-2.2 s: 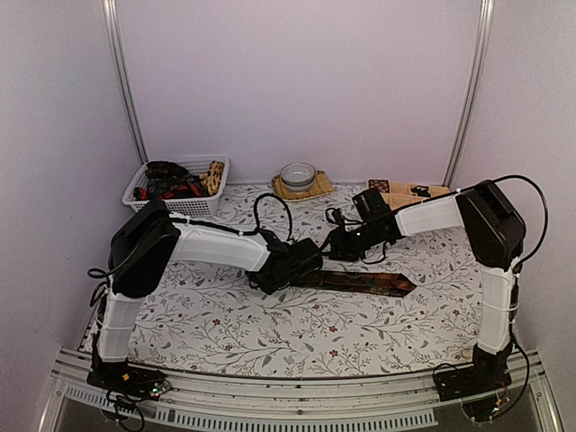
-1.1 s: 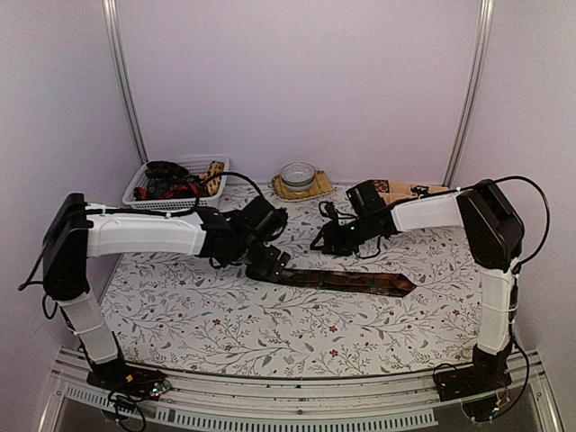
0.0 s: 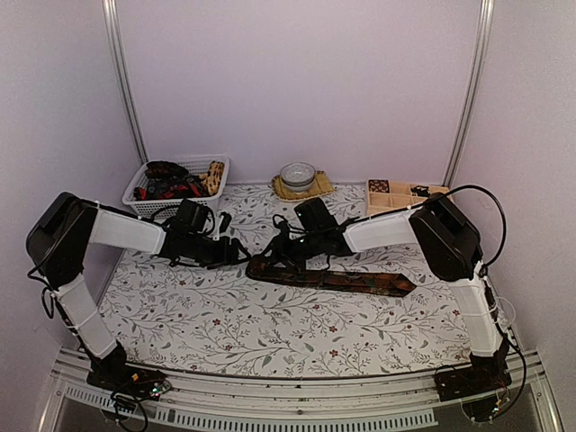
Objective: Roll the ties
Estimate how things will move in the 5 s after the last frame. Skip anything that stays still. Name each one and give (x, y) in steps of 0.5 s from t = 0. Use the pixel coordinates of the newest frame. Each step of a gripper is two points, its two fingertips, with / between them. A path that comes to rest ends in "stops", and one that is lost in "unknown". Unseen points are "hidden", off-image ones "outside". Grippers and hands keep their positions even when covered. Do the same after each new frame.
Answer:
left gripper: (245, 262)/(251, 257) (245, 267)/(251, 261) (246, 267)/(253, 261) (247, 265)/(258, 257) (234, 257)/(255, 249) (236, 279)/(254, 276) (259, 292)/(266, 280) (265, 293)/(272, 280) (266, 292)/(275, 280) (256, 287)/(273, 278) (255, 284)/(260, 275)
right gripper: (260, 258)/(269, 266) (261, 259)/(269, 266) (261, 261)/(270, 268) (261, 266)/(270, 273) (266, 269)/(274, 278) (266, 271)/(274, 280) (269, 274)/(277, 281) (273, 276)/(281, 283) (276, 277)/(285, 285) stops

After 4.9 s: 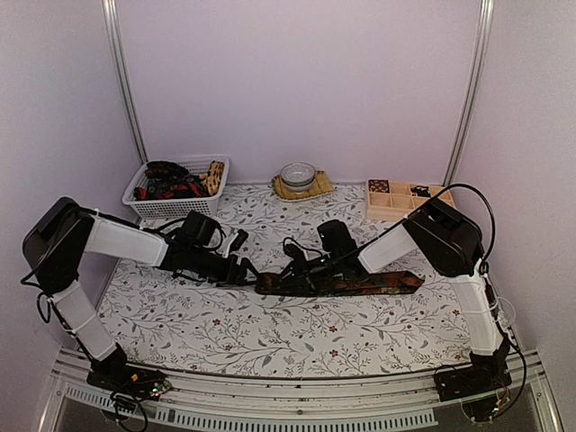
dark red patterned tie: (342, 284) (343, 284) (345, 284) (346, 284) (346, 284) (340, 284) (335, 283) (330, 282) (314, 282) (308, 287) (313, 290)
left gripper: (255, 283)/(259, 275) (259, 288)/(265, 275) (263, 290)/(267, 274) (265, 290)/(266, 278) (269, 290)/(279, 273) (264, 285)/(272, 271) (259, 281)/(266, 269) (253, 277)/(259, 267) (243, 267)/(249, 259) (240, 264)/(246, 256) (251, 271)/(257, 261)
right gripper: (278, 277)/(285, 285) (279, 277)/(286, 285) (280, 277)/(287, 285) (281, 277)/(288, 285) (282, 277)/(289, 285) (294, 274)/(301, 281) (306, 271)/(313, 277) (318, 268)/(326, 272) (319, 277)/(326, 281) (319, 283)/(327, 289) (321, 284)/(329, 289)

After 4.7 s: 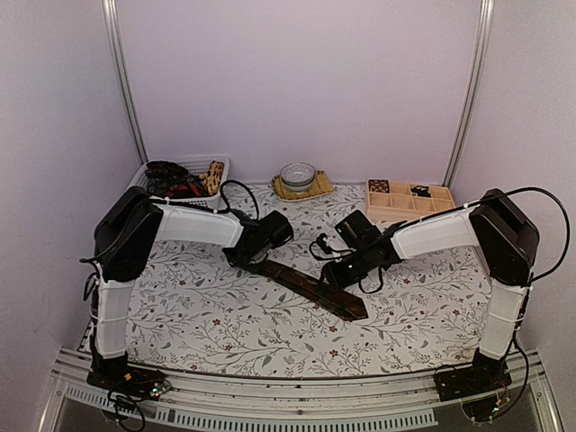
dark red patterned tie: (311, 288) (315, 292) (320, 296) (325, 300) (329, 302) stops
left gripper: (247, 268)/(253, 259) (255, 273)/(261, 263) (263, 278)/(270, 268) (271, 282)/(278, 272) (272, 285)/(279, 273) (273, 288)/(281, 274) (277, 288)/(287, 275) (286, 280)/(296, 270) (280, 264)/(290, 256) (243, 247)/(253, 240) (254, 256)/(261, 252)
right gripper: (320, 283)/(328, 289) (322, 284)/(330, 289) (325, 284)/(333, 288) (328, 284)/(336, 288) (327, 282)/(334, 285) (326, 279)/(332, 283) (326, 278)/(332, 282) (325, 277)/(331, 281) (311, 267)/(318, 271) (279, 246)/(289, 254) (268, 249)/(279, 257)

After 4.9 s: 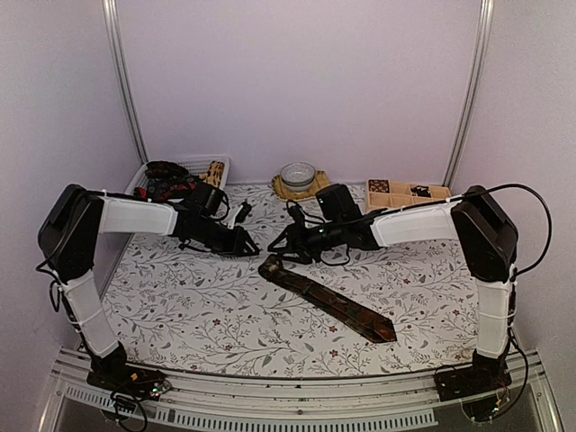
left gripper: (253, 256)/(260, 251) (260, 260)/(268, 256) (266, 264)/(275, 260) (271, 271)/(281, 265) (273, 273)/(283, 266) (273, 273)/(283, 266) (273, 274)/(283, 267) (273, 275)/(283, 267) (264, 275)/(275, 267) (244, 276)/(259, 270) (252, 282)/(266, 274)
right gripper: (267, 248)/(279, 257) (270, 254)/(281, 262) (274, 261)/(283, 269) (280, 270)/(287, 278) (280, 274)/(288, 282) stops

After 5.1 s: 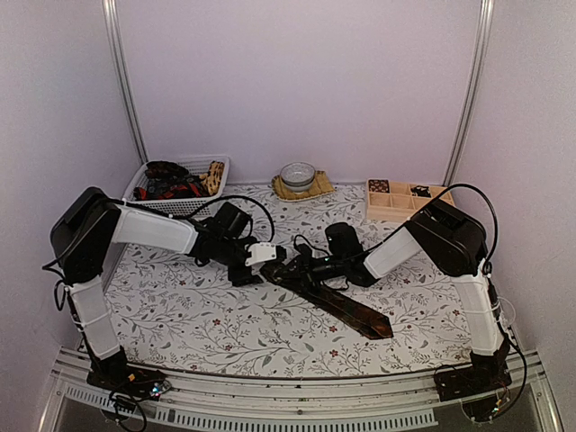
dark red patterned tie: (330, 302) (330, 302) (332, 302) (331, 300) (331, 300) (332, 300) (333, 299) (334, 297) (334, 295) (334, 293) (332, 290)
left gripper: (256, 283)/(269, 274) (266, 276)/(278, 266) (269, 276)/(281, 265) (254, 254)/(271, 249) (264, 259)/(273, 254) (272, 265)/(280, 259) (275, 268)/(283, 261) (274, 270)/(282, 264) (272, 273)/(280, 266) (270, 276)/(278, 268) (268, 272)/(276, 265)
right gripper: (276, 274)/(285, 282) (276, 274)/(285, 282) (278, 271)/(287, 279) (279, 270)/(289, 278) (280, 270)/(289, 278) (280, 270)/(289, 278) (281, 270)/(290, 278) (290, 269)/(298, 276) (302, 268)/(310, 273) (314, 267)/(321, 270) (320, 278)/(327, 283)

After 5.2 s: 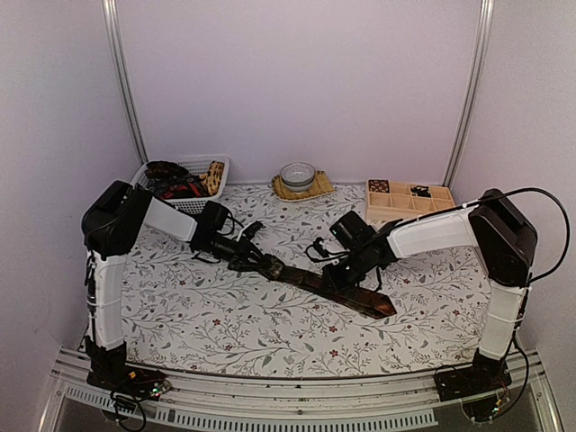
dark red patterned tie: (330, 289) (325, 290) (325, 292) (326, 293) (327, 293) (329, 297) (331, 300) (332, 301) stops
left gripper: (266, 270)/(275, 263) (266, 264)/(274, 257) (273, 261)/(281, 254) (277, 263)/(286, 255) (279, 265)/(288, 258) (284, 273)/(294, 264) (288, 279)/(299, 269) (292, 282)/(303, 273) (295, 286)/(306, 277) stops
right gripper: (322, 284)/(330, 290) (316, 287)/(325, 293) (314, 289)/(323, 295) (313, 291)/(322, 297) (311, 292)/(320, 298) (324, 292)/(332, 298) (332, 294)/(340, 300) (336, 297)/(344, 303) (336, 296)/(345, 303) stops

